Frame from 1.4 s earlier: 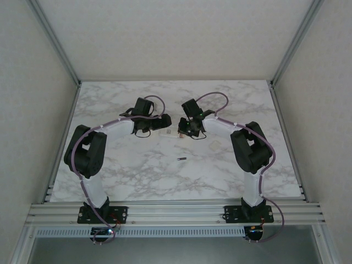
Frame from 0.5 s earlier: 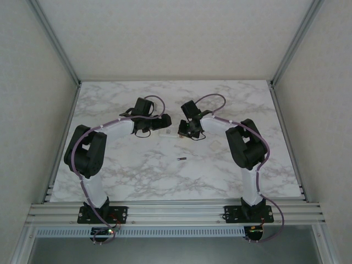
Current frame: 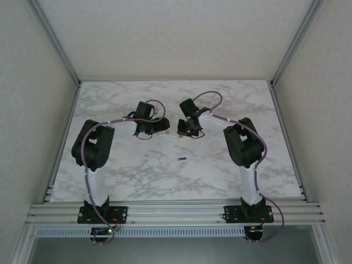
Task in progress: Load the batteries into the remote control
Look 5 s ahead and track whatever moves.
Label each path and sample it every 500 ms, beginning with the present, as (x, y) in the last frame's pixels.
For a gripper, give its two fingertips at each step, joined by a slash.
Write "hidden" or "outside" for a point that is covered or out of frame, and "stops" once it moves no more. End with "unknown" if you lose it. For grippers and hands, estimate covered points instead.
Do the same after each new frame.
robot's left gripper: (159, 129)/(168, 126) (160, 129)/(166, 126) (159, 129)/(167, 125) (159, 129)/(167, 125) (159, 129)/(167, 125) (159, 129)/(167, 125) (159, 129)/(168, 125) (160, 129)/(168, 125) (159, 129)/(168, 125) (159, 129)/(169, 126) (143, 115)/(160, 111)
robot's right gripper: (181, 134)/(182, 134) (180, 134)/(181, 134) (181, 134)/(182, 134) (179, 130)/(182, 130) (178, 133)/(181, 134) (179, 134)/(183, 135) (180, 134)/(181, 134) (179, 134)/(180, 134) (178, 133)/(181, 134) (180, 128)/(186, 129) (187, 150)/(196, 150)

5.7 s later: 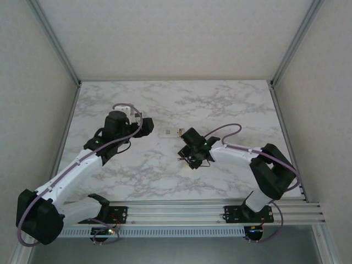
black and copper battery: (182, 159) (182, 159) hidden hidden hidden hidden (182, 133) stops
robot's left gripper: (132, 123)/(150, 120) (130, 125)/(148, 123) (129, 125)/(147, 123) (132, 128)/(150, 125) (145, 137)/(160, 134) (152, 136)/(163, 134) (152, 136)/(164, 133) (156, 127)/(166, 125) (156, 131)/(165, 129) stops
robot's right gripper: (182, 156)/(188, 163) (170, 148)/(178, 146) (181, 162)/(185, 157) (181, 158)/(182, 157) (183, 125)/(183, 125) (182, 130)/(183, 131) (181, 133)/(185, 133) (184, 123)/(187, 124) (184, 127)/(186, 128) (183, 132)/(185, 132) (182, 130)/(185, 131)

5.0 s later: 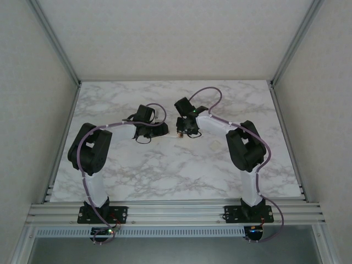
robot's left gripper: (158, 132)/(166, 130) (158, 132)/(166, 130) (158, 132)/(166, 130) (158, 132)/(166, 130) (158, 132)/(166, 130) (156, 130)/(165, 128) (158, 123)/(168, 121) (159, 130)/(167, 128) stops

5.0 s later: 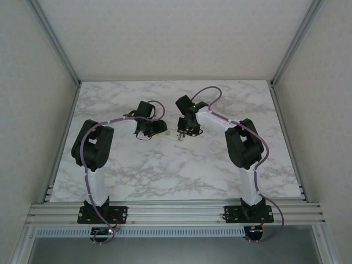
white battery cover: (215, 146) (215, 146) (215, 146) (215, 146) (215, 146) (215, 146) (215, 146) (215, 146) (215, 146) (215, 146) (198, 131)
robot's left gripper: (158, 132)/(165, 129) (158, 132)/(165, 129) (158, 132)/(165, 129) (158, 132)/(165, 129) (158, 132)/(165, 129) (158, 132)/(165, 129) (158, 131)/(165, 129) (158, 131)/(165, 129) (152, 123)/(164, 119) (150, 122)/(165, 119) (160, 121)/(174, 127)
robot's right gripper: (184, 133)/(186, 133) (184, 134)/(185, 134) (181, 136)/(184, 137) (182, 132)/(184, 133) (183, 133)/(184, 133) (183, 134)/(184, 134) (183, 135)/(184, 135) (184, 137)/(185, 137) (197, 132)/(204, 134) (210, 142)/(215, 144) (196, 127)/(196, 127)

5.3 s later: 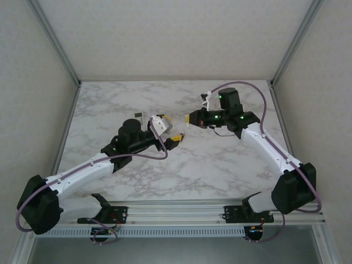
white battery cover: (187, 122) (186, 127) (188, 125) hidden hidden (191, 163) (191, 163) (191, 163) (191, 163) hidden hidden
robot's left gripper: (172, 120)/(181, 135) (184, 115)/(189, 133) (190, 119)/(193, 131) (189, 137)/(191, 148) (191, 158)/(191, 169) (190, 147)/(193, 165) (142, 123)/(159, 129) (131, 126)/(148, 127) stops
robot's right gripper: (186, 120)/(186, 120) (185, 126)/(185, 126) (186, 125)/(187, 125) (216, 117)/(223, 122) (219, 126)/(227, 132) (215, 124)/(230, 127) (192, 165)/(197, 150) (193, 171)/(195, 157) (191, 169)/(192, 158) (185, 155)/(188, 145) (182, 139)/(186, 131)

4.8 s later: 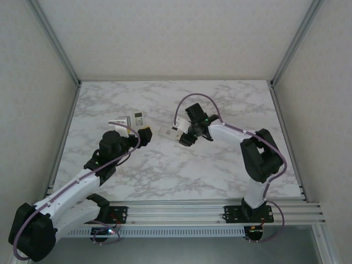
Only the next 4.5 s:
robot's left gripper: (130, 126)/(148, 126) (130, 126)/(147, 126) (131, 127)/(148, 127) (131, 127)/(148, 127) (131, 127)/(148, 127) (135, 121)/(152, 119) (148, 128)/(161, 127) (151, 129)/(163, 128) (152, 131)/(163, 130) (158, 134)/(167, 133)
robot's right gripper: (182, 140)/(186, 132) (183, 140)/(187, 132) (181, 141)/(185, 133) (181, 141)/(185, 133) (180, 142)/(185, 133) (184, 126)/(194, 122) (184, 137)/(193, 140) (181, 136)/(188, 139) (180, 138)/(186, 140) (177, 137)/(183, 139)

